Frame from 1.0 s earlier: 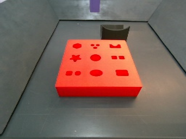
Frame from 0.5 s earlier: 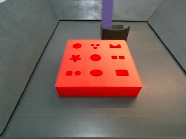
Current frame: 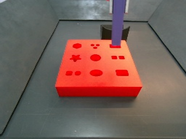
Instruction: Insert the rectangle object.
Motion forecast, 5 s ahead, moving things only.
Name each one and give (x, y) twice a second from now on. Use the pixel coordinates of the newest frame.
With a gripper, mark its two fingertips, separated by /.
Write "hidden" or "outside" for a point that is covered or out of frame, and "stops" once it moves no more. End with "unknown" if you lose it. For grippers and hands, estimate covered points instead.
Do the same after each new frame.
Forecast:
purple rectangular block: (119, 18) (121, 33) (117, 45) (118, 46) (122, 52) (125, 53) (127, 51) (129, 51) (129, 50) (128, 54) (128, 57)
gripper: (127, 11)/(108, 12) (131, 27)/(113, 25) (125, 42)/(111, 37) (122, 43)/(112, 36) (124, 52)/(117, 44) (129, 52)/(125, 44) (126, 50)/(125, 41) (130, 50)/(129, 41) (131, 50)/(129, 41) (130, 53)/(126, 44) (131, 58)/(128, 49)

